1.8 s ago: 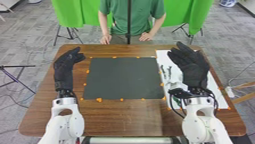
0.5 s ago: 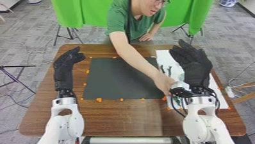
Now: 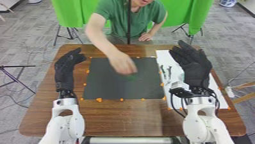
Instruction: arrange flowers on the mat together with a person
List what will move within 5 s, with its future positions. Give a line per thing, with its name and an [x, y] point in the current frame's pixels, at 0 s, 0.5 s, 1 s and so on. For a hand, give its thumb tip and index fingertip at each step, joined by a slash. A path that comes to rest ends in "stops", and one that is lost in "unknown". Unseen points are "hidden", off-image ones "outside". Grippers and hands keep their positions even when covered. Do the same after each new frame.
bright green leafy sprig: [131, 76] [100, 87] [102, 85] stops
branched sprig with yellow-green buds: hidden hidden hidden hidden [204, 92] [204, 92] [204, 92] [203, 92] [200, 85] [178, 67] [142, 65]
left robot hand: [86, 58]/[80, 48] [86, 59]/[83, 50] [88, 61]/[86, 53] [84, 60]/[82, 52] [82, 60]/[80, 51] [83, 60]/[80, 51] [83, 60]/[80, 51] [83, 60]/[80, 51] [81, 60]/[79, 52] [78, 63]/[76, 55] [78, 66]/[76, 58]
right robot hand: [170, 51]/[179, 41] [169, 51]/[178, 41] [169, 52]/[178, 42] [186, 55]/[191, 45] [204, 72]/[213, 72] [204, 81]/[213, 80] [204, 91]/[213, 89] [205, 98]/[212, 95] [204, 90]/[208, 89] [182, 73]/[187, 72] [146, 68]/[151, 66]
human hand on the left: [136, 70]/[131, 74] [103, 83]/[99, 87] [104, 71]/[98, 74] [114, 31]/[118, 37] [113, 32]/[117, 38] stops

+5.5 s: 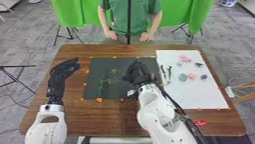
branched sprig with yellow-green buds: [119, 77] [119, 81] [119, 86] [119, 89] stops
left robot hand: [80, 66]/[78, 58] [80, 66]/[78, 58] [80, 66]/[79, 58] [80, 66]/[79, 58] [80, 66]/[78, 58] [79, 66]/[77, 58] [80, 66]/[78, 58] [82, 66]/[80, 58] [85, 66]/[84, 59] [88, 66]/[88, 59] [90, 66]/[90, 58]
right robot hand: [123, 78]/[127, 76] [120, 80]/[125, 78] [118, 82]/[124, 81] [118, 84]/[124, 84] [121, 87]/[126, 89] [124, 90]/[128, 93] [132, 85]/[135, 86] [150, 69]/[151, 62] [160, 63]/[163, 54] [169, 60]/[175, 50] [175, 58]/[185, 46]
human hand on the left: [113, 32]/[117, 39] [113, 32]/[117, 39] [113, 32]/[117, 39] [113, 32]/[117, 39] [113, 32]/[117, 39] [113, 32]/[117, 39] [113, 32]/[117, 39] [114, 32]/[117, 39] [128, 45]/[130, 51] [147, 62]/[145, 65] [160, 73]/[155, 76]

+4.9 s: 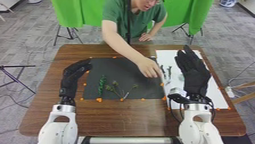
dark green forked sprig: [166, 74] [158, 78] [150, 82] [142, 86] [142, 86] [142, 86] [142, 86] [142, 86] [142, 86] [142, 86] hidden
left robot hand: [91, 66]/[90, 59] [89, 65]/[87, 57] [86, 64]/[84, 56] [84, 62]/[80, 54] [84, 63]/[81, 55] [84, 63]/[81, 55] [84, 63]/[80, 55] [84, 64]/[81, 56] [84, 63]/[81, 55] [79, 63]/[75, 54] [71, 68]/[67, 59]
right robot hand: [175, 58]/[185, 46] [175, 58]/[184, 47] [174, 59]/[183, 48] [174, 59]/[182, 48] [173, 59]/[179, 49] [177, 65]/[184, 58] [182, 73]/[190, 68] [182, 74]/[190, 70] [178, 79]/[183, 75] [178, 79]/[181, 75] [135, 65]/[136, 61]
human hand on the left: [162, 75]/[157, 77] [152, 68]/[147, 71] [142, 61]/[138, 65] [132, 55]/[129, 58] [118, 35]/[118, 41] [115, 32]/[116, 38] stops
human hand on the right: [142, 34]/[139, 40] [142, 34]/[139, 40] [142, 34]/[139, 40] [142, 34]/[139, 40] [142, 34]/[139, 40] [143, 36]/[144, 41] [143, 39]/[150, 43] stops

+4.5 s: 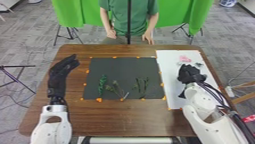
light teal flower: hidden hidden [110, 57] hidden hidden hidden [96, 82] stops
left robot hand: [79, 63]/[75, 54] [71, 68]/[67, 59] [66, 71]/[62, 63] [67, 72]/[62, 63] [67, 73]/[62, 64] [67, 73]/[63, 64] [67, 73]/[63, 64] [73, 71]/[69, 62] [85, 66]/[82, 58] [90, 63]/[87, 55] [90, 62]/[87, 54]
right robot hand: [178, 79]/[181, 75] [135, 65]/[136, 61] [107, 61]/[106, 56] [101, 70]/[99, 65] [95, 79]/[92, 73] [93, 82]/[89, 75] [94, 76]/[91, 68] [118, 57]/[121, 48] [166, 44]/[174, 32] [169, 61]/[179, 51] [169, 61]/[178, 50]
human hand on the left: [114, 32]/[116, 38] [114, 32]/[115, 38] [114, 32]/[115, 38] [114, 32]/[115, 38] [114, 32]/[116, 38] [114, 32]/[116, 38] [114, 32]/[116, 38] [114, 32]/[116, 38] [114, 32]/[114, 37] [109, 30]/[107, 35] [153, 59]/[151, 65]

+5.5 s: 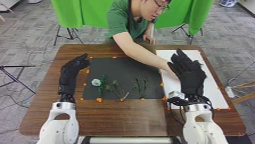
peach flower: hidden [136, 56] [103, 67] [104, 71] stops
left robot hand: [90, 62]/[87, 54] [90, 62]/[87, 54] [88, 63]/[85, 55] [87, 63]/[83, 54] [86, 63]/[82, 54] [85, 63]/[82, 55] [86, 63]/[83, 55] [84, 64]/[82, 56] [82, 64]/[79, 56] [79, 66]/[76, 57] [78, 67]/[75, 59]
right robot hand: [168, 63]/[178, 50] [172, 62]/[182, 50] [173, 62]/[184, 49] [174, 61]/[185, 49] [186, 59]/[195, 47] [210, 57]/[216, 47] [209, 67]/[216, 63] [208, 72]/[215, 69] [204, 74]/[210, 71] [187, 68]/[191, 64] [146, 64]/[146, 59]
human hand on the left: [190, 74]/[191, 78] [138, 53]/[135, 58] [105, 64]/[101, 68] [111, 50]/[107, 54] [116, 30]/[115, 34] [116, 36]/[115, 42] stops

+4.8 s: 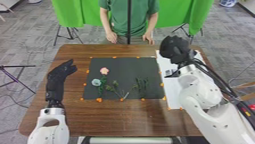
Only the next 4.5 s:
left robot hand: [76, 68]/[73, 59] [80, 66]/[77, 58] [81, 67]/[78, 58] [82, 66]/[79, 58] stops
right robot hand: [161, 54]/[163, 50] [123, 79]/[122, 74] [108, 81]/[106, 76] [107, 82]/[104, 76] [107, 82]/[105, 77] [108, 83]/[105, 78] [109, 85]/[105, 75] [139, 48]/[136, 39] [171, 57]/[179, 47] [174, 63]/[185, 52]
human hand on the left: [116, 36]/[115, 42] [116, 36]/[115, 42] [116, 36]/[115, 42] [116, 36]/[115, 42] [116, 36]/[115, 42] [116, 36]/[115, 42] [116, 36]/[115, 42] [116, 36]/[115, 42] [108, 35]/[108, 40] [128, 45]/[129, 49]

